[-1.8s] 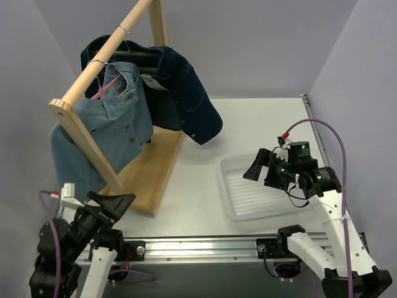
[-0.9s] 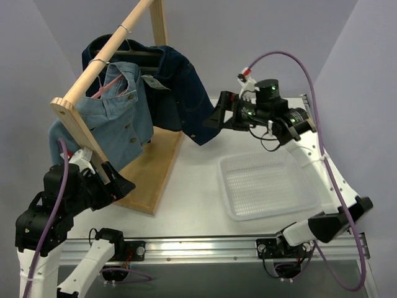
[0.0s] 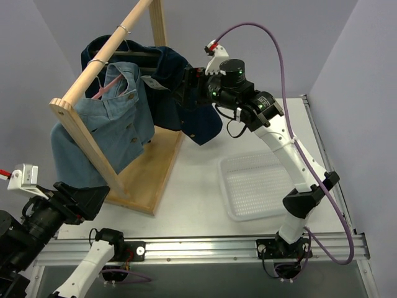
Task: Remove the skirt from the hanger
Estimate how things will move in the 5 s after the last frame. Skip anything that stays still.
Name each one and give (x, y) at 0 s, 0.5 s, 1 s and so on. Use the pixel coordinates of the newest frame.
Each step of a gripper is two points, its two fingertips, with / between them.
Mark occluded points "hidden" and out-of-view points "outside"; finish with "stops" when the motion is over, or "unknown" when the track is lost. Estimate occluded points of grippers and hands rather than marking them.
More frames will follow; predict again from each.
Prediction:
dark blue denim skirt: (155, 91) (155, 91) (155, 91) (157, 88) (158, 83) (153, 89) (176, 100) (206, 99) (227, 119) (230, 135) (233, 155)
grey hanger: (130, 58) (130, 58) (130, 58) (132, 52) (134, 45) (131, 56) (160, 74) (193, 71) (217, 88) (214, 113) (209, 139)
light blue denim skirt: (102, 131) (102, 131) (102, 131) (104, 130) (105, 129) (106, 129) (112, 123) (119, 117) (112, 119) (123, 118) (124, 128)
robot's left gripper: (91, 185)/(110, 183) (87, 179)/(106, 178) (98, 167)/(118, 164) (106, 164)/(125, 160) (107, 165)/(125, 161) (110, 165)/(128, 163) (119, 175)/(132, 176) (127, 187)/(137, 189) (141, 171)/(149, 172) (164, 153)/(174, 157) (186, 119)/(198, 124)
robot's right gripper: (172, 92)/(193, 90) (183, 71)/(204, 63) (174, 67)/(189, 58) (173, 65)/(176, 63) (173, 55)/(173, 55) (165, 52)/(165, 52) (177, 71)/(177, 71) (217, 65)/(217, 65) (244, 76)/(245, 76) (236, 102)/(237, 102) (238, 128)/(238, 128)

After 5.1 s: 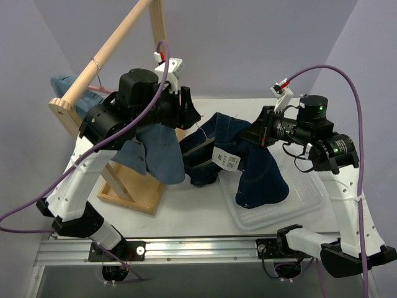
dark blue denim skirt: (234, 160) (230, 158) (226, 156) (225, 155) (220, 154) (218, 156) (209, 156) (211, 156) (211, 158) (211, 158) (212, 161)
grey hanger: (208, 147) (205, 146) (201, 142) (200, 140) (196, 139) (194, 135) (185, 134) (189, 130) (188, 130) (189, 130) (189, 133)
light blue denim skirt: (124, 130) (119, 127) (122, 124) (120, 127) (120, 125) (119, 121) (122, 125) (125, 124) (122, 127) (123, 125) (126, 126)
robot's left gripper: (188, 113)/(201, 117) (184, 110)/(198, 113) (180, 115)/(194, 117) (178, 114)/(191, 115) (180, 111)/(190, 111) (186, 107)/(186, 107) (182, 109)/(182, 109) (190, 104)/(190, 104) (187, 106)/(188, 106) stops
robot's right gripper: (238, 132)/(239, 132) (240, 128)/(241, 128) (238, 125)/(238, 125) (236, 122)/(236, 122) (235, 120)/(235, 120) (234, 117)/(238, 117) (228, 106)/(239, 108) (207, 114)/(221, 113) (209, 120)/(223, 117) (207, 123)/(217, 120) (217, 125)/(217, 125)

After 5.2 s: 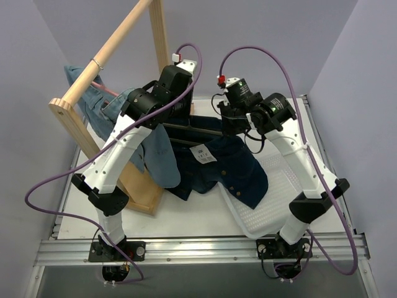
dark blue denim skirt: (213, 161) (214, 161) (214, 161) (216, 160) (219, 157) (218, 149) (218, 148) (222, 154) (240, 140) (272, 141) (290, 157)
grey hanger: (189, 134) (196, 133) (202, 131) (203, 123) (207, 110) (212, 101) (216, 97) (225, 97) (230, 99) (232, 108) (233, 112)
light blue denim skirt: (127, 127) (126, 127) (125, 127) (126, 128) (126, 129) (126, 128) (117, 120) (116, 115) (125, 124) (108, 120) (121, 130)
robot's left gripper: (186, 109)/(186, 109) (189, 108)/(190, 108) (189, 103)/(190, 103) (182, 97)/(182, 97) (188, 89)/(188, 89) (201, 59)/(202, 59) (187, 75)/(187, 75) (192, 66)/(192, 66) (203, 59)/(203, 59) (212, 65)/(212, 65) (214, 70)/(214, 70)
robot's right gripper: (225, 129)/(225, 129) (248, 127)/(249, 127) (256, 131)/(256, 131) (262, 136)/(262, 136) (255, 133)/(255, 133) (250, 118)/(250, 118) (253, 116)/(253, 116) (239, 113)/(239, 113) (259, 87)/(259, 87) (316, 86)/(317, 86) (329, 80)/(329, 80)

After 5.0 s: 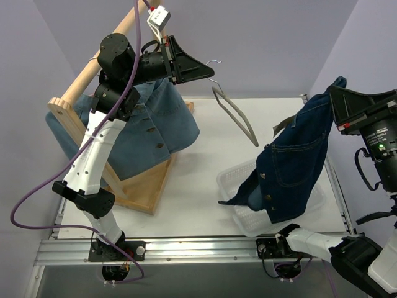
dark blue denim skirt: (290, 157) (282, 155) (278, 168) (270, 189) (267, 196) stops
grey hanger: (233, 112) (233, 114) (233, 115) (236, 118) (238, 122) (238, 127) (239, 130) (238, 136) (232, 139) (233, 139) (226, 147)
light blue denim skirt: (121, 130) (110, 124) (120, 126) (114, 121) (119, 122) (120, 124) (118, 123) (119, 123) (127, 125) (127, 127) (124, 128)
robot's left gripper: (214, 71)/(214, 70) (214, 73)/(214, 73) (214, 74)/(214, 74) (218, 76)/(218, 76) (224, 86)/(224, 86) (223, 89)/(223, 89) (225, 93)/(225, 93) (226, 107)/(226, 107) (220, 111)/(220, 111) (221, 109)/(222, 109) (210, 112)/(228, 106)
robot's right gripper: (327, 81)/(327, 81) (313, 90)/(313, 90) (295, 122)/(295, 122) (282, 151)/(282, 151) (283, 177)/(283, 177) (273, 193)/(273, 193) (285, 144)/(305, 161) (274, 113)/(297, 124) (259, 126)/(273, 129) (254, 139)/(254, 139) (254, 143)/(254, 143)

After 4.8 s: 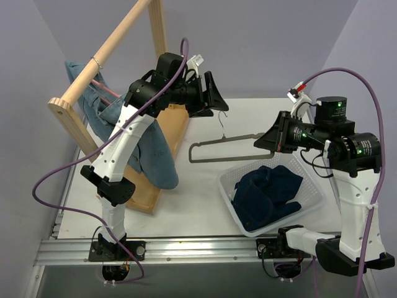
grey hanger: (231, 146) (217, 149) (199, 149) (189, 150) (187, 151) (186, 153) (190, 155) (215, 171) (244, 157) (232, 101) (176, 67)
light blue denim skirt: (124, 127) (123, 129) (124, 136) (125, 122) (128, 127) (127, 129) (122, 123) (122, 129) (123, 119) (128, 127) (124, 119)
pink hanger: (102, 91) (102, 91) (104, 88) (106, 83) (105, 86) (102, 91) (99, 91) (101, 92) (101, 92) (102, 92) (101, 89)
robot's left gripper: (213, 114)/(228, 107) (209, 104)/(226, 101) (210, 99)/(221, 103) (202, 90)/(196, 96) (195, 95)/(189, 100) (192, 96)/(190, 98) (191, 101)/(191, 101) (187, 93)/(188, 97) (174, 66)/(172, 77) (59, 61)/(74, 63) (29, 95)/(49, 80)
robot's right gripper: (255, 141)/(255, 141) (251, 143)/(251, 143) (241, 140)/(241, 140) (247, 136)/(247, 136) (247, 137)/(247, 137) (242, 140)/(242, 140) (240, 145)/(240, 145) (244, 154)/(244, 154) (264, 144)/(264, 144) (251, 97)/(251, 97) (206, 54)/(206, 54)

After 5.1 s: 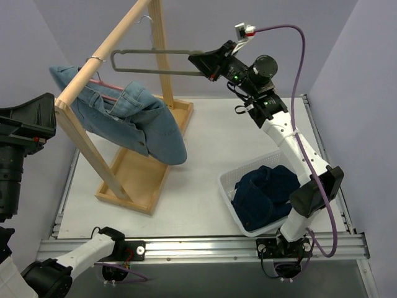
grey hanger: (159, 60) (143, 53) (136, 58) (127, 56) (138, 58) (129, 58) (137, 57) (134, 55) (134, 57) (137, 53) (140, 51)
light blue denim skirt: (122, 117) (126, 126) (126, 120) (128, 126) (125, 123) (127, 122) (124, 126) (118, 127) (128, 141) (160, 151) (190, 159)
pink hanger: (101, 88) (101, 91) (101, 89) (102, 91) (102, 90) (103, 89) (100, 90) (93, 92) (92, 113) (129, 122) (166, 129)
wooden clothes rack: (122, 117) (122, 117) (122, 117) (122, 117) (122, 117) (122, 117) (122, 117) (122, 117) (122, 117) (126, 115) (130, 112)
robot's left gripper: (33, 106)/(53, 90) (41, 128)/(59, 111) (47, 131)/(66, 116) (60, 136)/(81, 122) (63, 142)/(83, 127) (64, 143)/(82, 128) (64, 144)/(82, 129) (67, 144)/(86, 131) (103, 129)/(123, 126) (128, 119)/(145, 122) (169, 106)/(190, 108)
robot's right gripper: (190, 56)/(190, 56) (176, 45)/(176, 45) (168, 56)/(168, 56) (176, 61)/(193, 52) (153, 88)/(166, 70) (132, 118)/(144, 98) (131, 118)/(132, 117) (125, 107)/(125, 106) (118, 111)/(119, 111) (149, 129)/(150, 129) (194, 130)/(194, 130)

